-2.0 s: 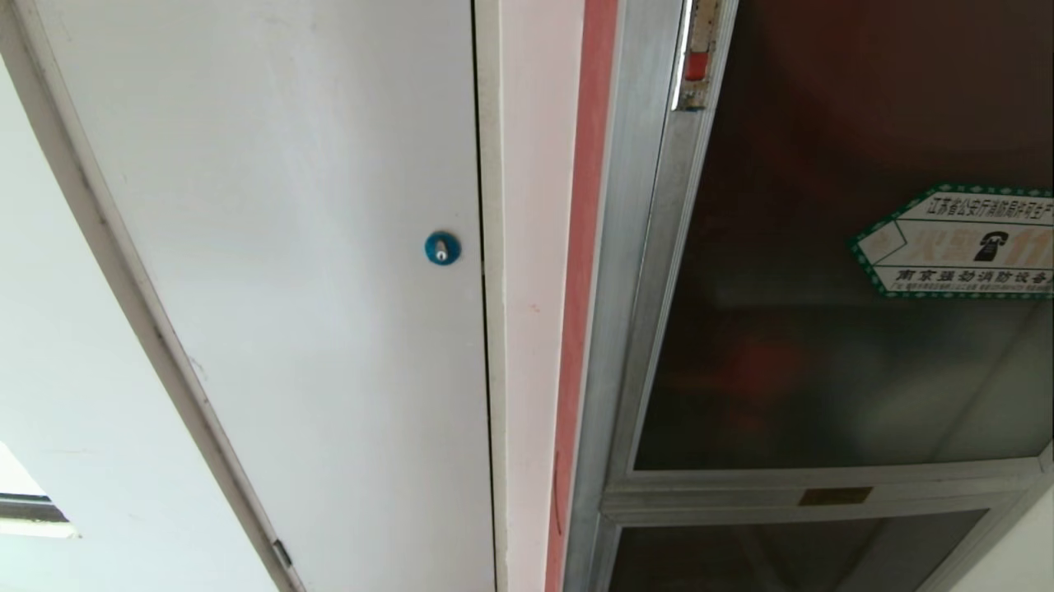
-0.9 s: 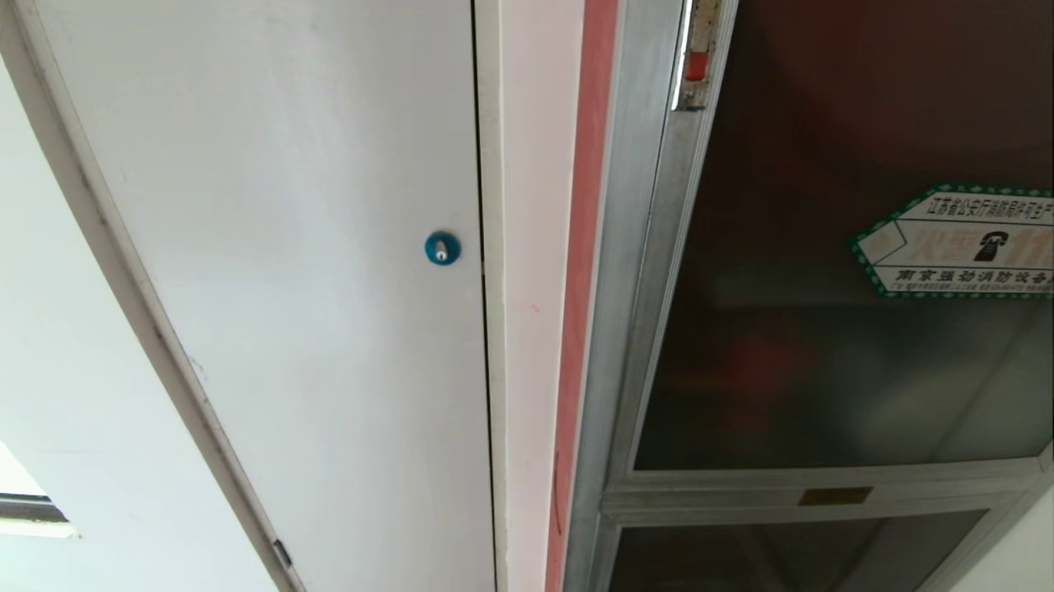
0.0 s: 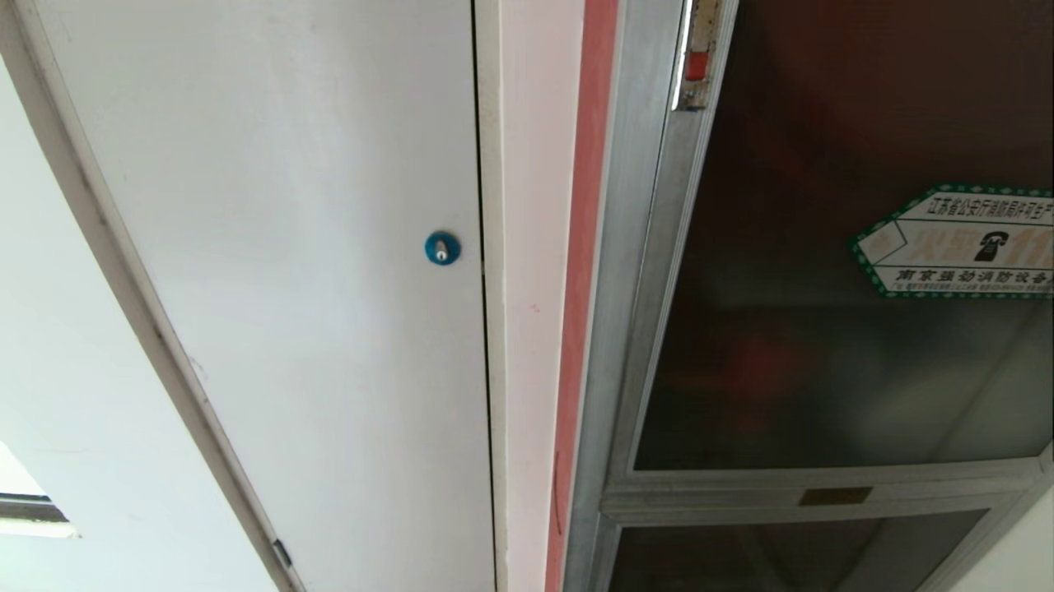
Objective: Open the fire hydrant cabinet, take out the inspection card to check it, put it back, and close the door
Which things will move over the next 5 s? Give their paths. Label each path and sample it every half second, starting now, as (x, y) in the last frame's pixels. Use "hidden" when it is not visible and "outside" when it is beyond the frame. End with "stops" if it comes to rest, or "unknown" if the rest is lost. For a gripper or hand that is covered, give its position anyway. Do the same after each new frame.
robot's right gripper: outside (1037, 226) (861, 75) (813, 37) (777, 5) (738, 41) (730, 53) (731, 58) (727, 80) (765, 75) (745, 144)

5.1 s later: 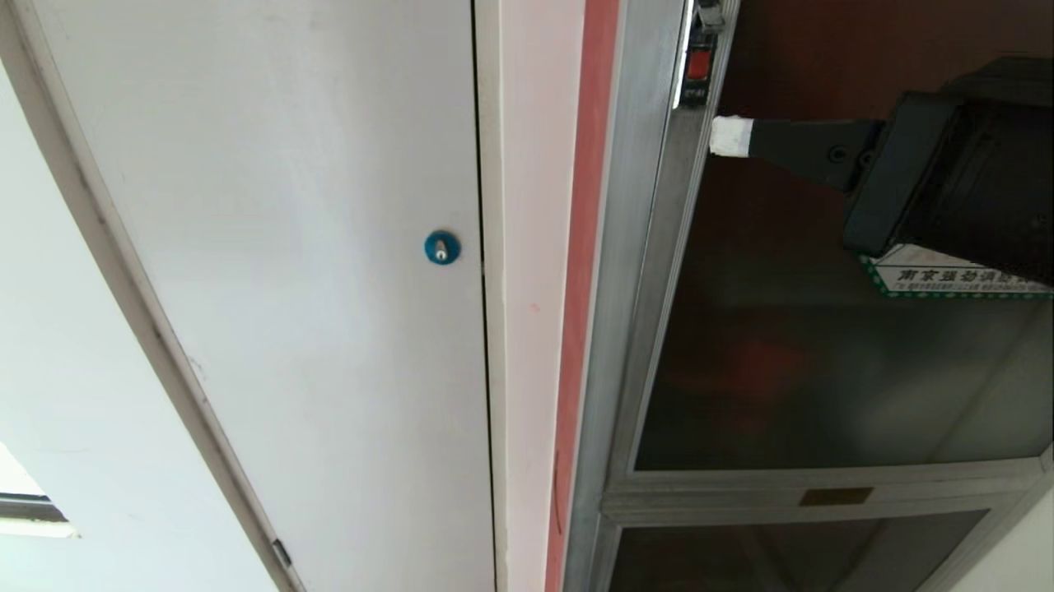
robot's right gripper: (751, 133) (759, 99) (726, 92) (738, 21) (722, 41) (718, 38) (716, 45) (715, 44) (721, 43) (754, 20) (790, 1)

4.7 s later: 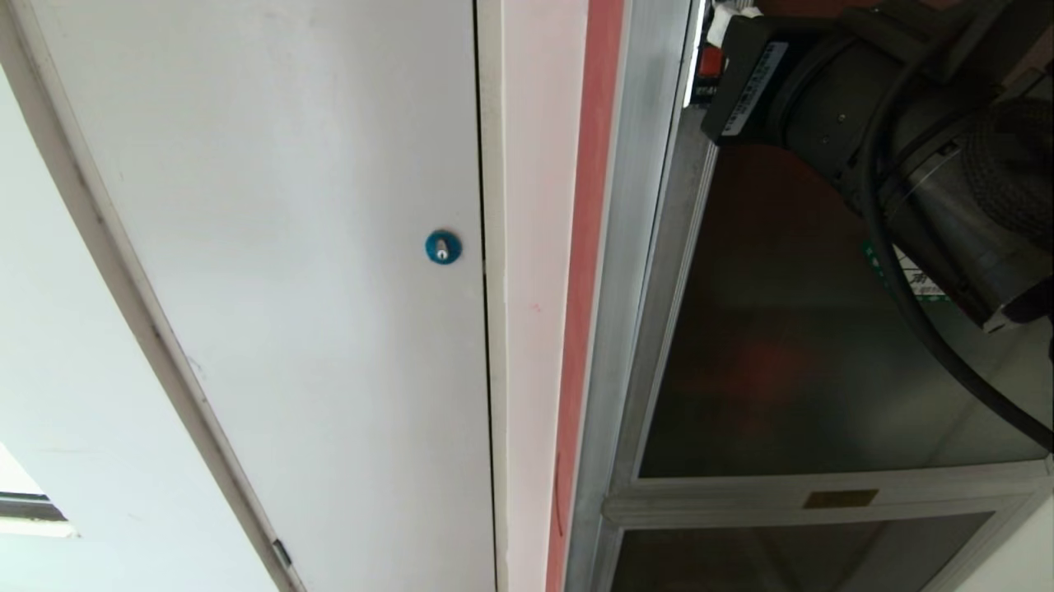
robot's right gripper: (764, 16) outside (780, 67) (745, 65) (724, 42) (742, 59) (744, 31) (739, 34) (735, 23) (725, 26) (744, 20)

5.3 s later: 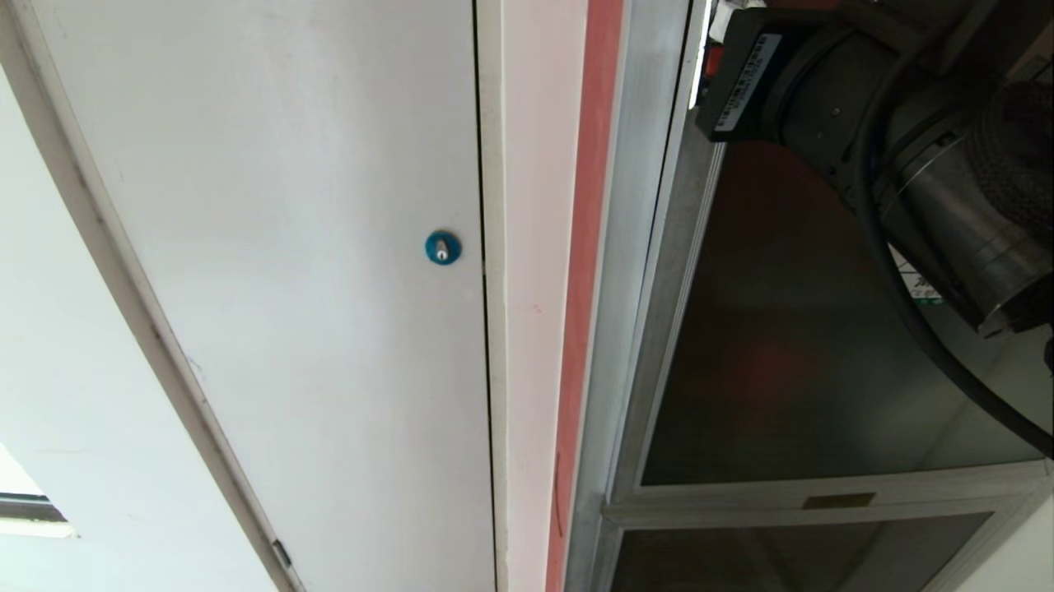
robot's right gripper: (762, 19) (802, 2) (811, 15) (805, 30) (806, 25) (786, 58) (832, 154) (1027, 175) outside stops

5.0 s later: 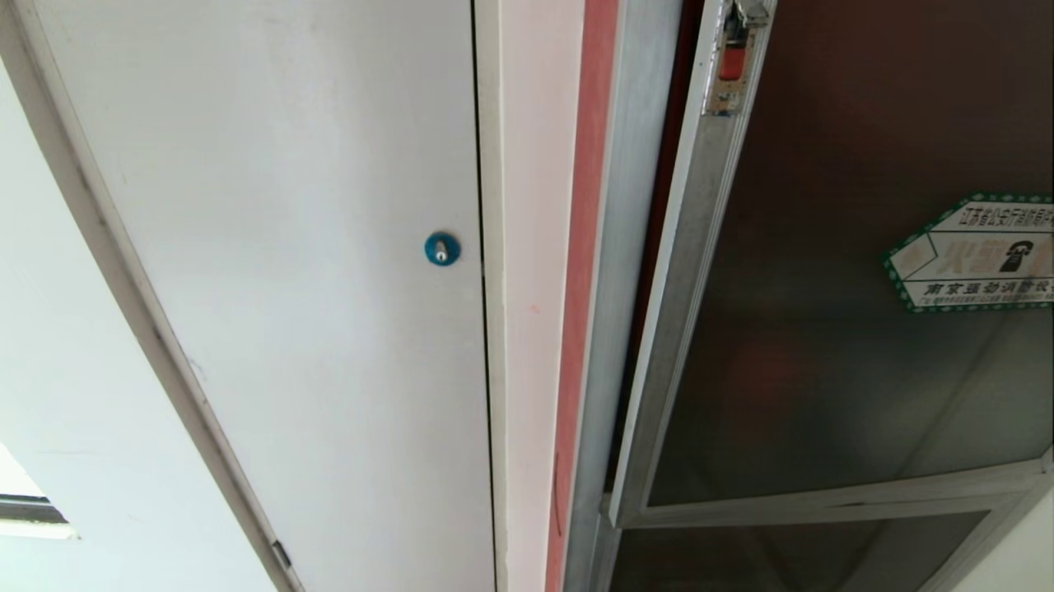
robot's left gripper: outside outside outside outside outside (170, 400) (435, 340) (541, 356) (594, 371) (602, 370) (624, 367)

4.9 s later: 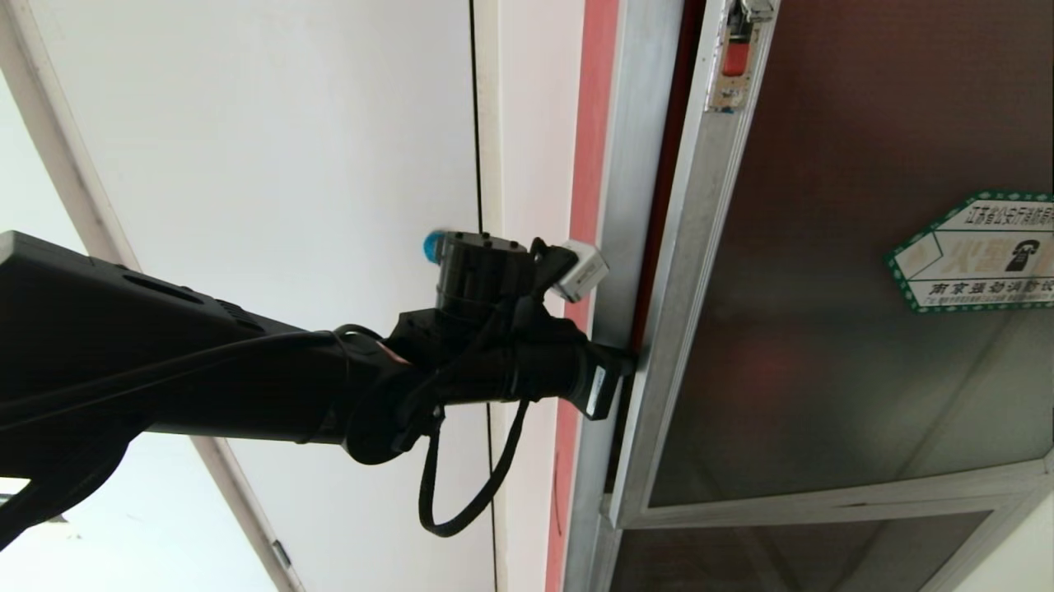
metal-framed glass cabinet door: (866, 255) (871, 261) (887, 279) (924, 341) (972, 467) (1024, 525) (1041, 534) (1038, 530) (1024, 529) stops
robot's left gripper: (621, 363) (636, 376) (667, 403) (720, 462) (782, 541) outside outside outside (636, 532) (388, 446) (192, 442)

